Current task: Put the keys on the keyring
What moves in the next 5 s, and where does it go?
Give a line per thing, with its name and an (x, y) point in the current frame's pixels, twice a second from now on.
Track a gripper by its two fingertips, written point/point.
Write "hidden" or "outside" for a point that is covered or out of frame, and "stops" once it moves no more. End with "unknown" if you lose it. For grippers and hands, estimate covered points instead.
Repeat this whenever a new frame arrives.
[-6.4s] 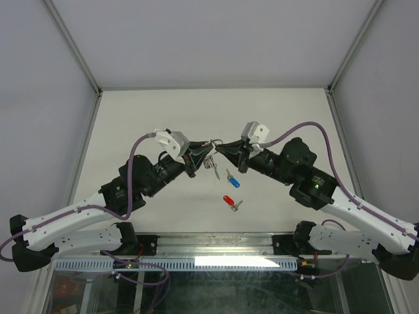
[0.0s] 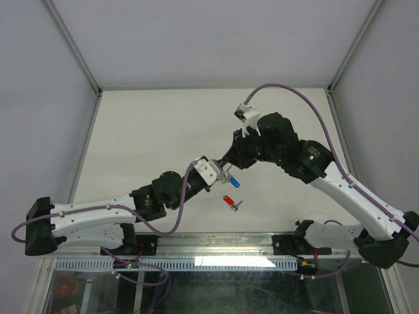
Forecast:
green-tagged key: (225, 178) (224, 179) (223, 180) (222, 181) (221, 182) (220, 183) (219, 183) (218, 184) stops
robot's left gripper: (225, 161)/(226, 162) (225, 162)/(226, 163) (224, 161)/(225, 162) (218, 156)/(227, 165) (210, 162)/(220, 176) (216, 163)/(222, 171) (218, 161)/(222, 167) stops
robot's right gripper: (224, 158)/(224, 158) (228, 152)/(233, 149) (225, 157)/(229, 155) (225, 156)/(225, 156) (225, 156)/(225, 156) (223, 157)/(223, 157) (222, 158)/(222, 158) stops

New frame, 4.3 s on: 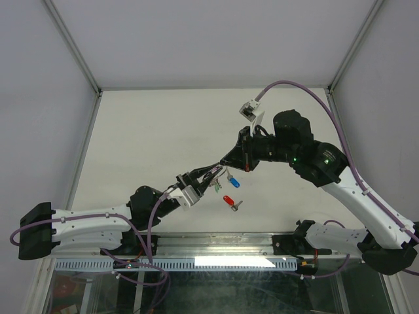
metal keyring: (219, 172) (219, 171) (218, 170) (218, 169) (217, 167) (217, 166) (216, 165) (215, 164) (215, 163) stops
green-tagged key: (217, 186) (216, 185) (215, 184) (215, 183) (214, 182) (214, 182) (213, 181) (212, 180) stops
robot's left gripper: (220, 163)/(223, 167) (219, 161)/(222, 166) (220, 163)/(221, 165) (218, 160)/(219, 161) (215, 159)/(217, 161) (214, 159)/(216, 160) (215, 157)/(216, 159) (214, 154)/(216, 156) (212, 150)/(214, 152) stops
robot's right gripper: (221, 161)/(221, 161) (221, 161)/(221, 161) (220, 160)/(220, 160) (219, 159)/(219, 159) (218, 159)/(218, 159) (217, 160)/(217, 160) (217, 158)/(217, 158) (219, 156)/(220, 155) (228, 155)/(233, 151) (222, 149)/(227, 144) (217, 147)/(221, 144)

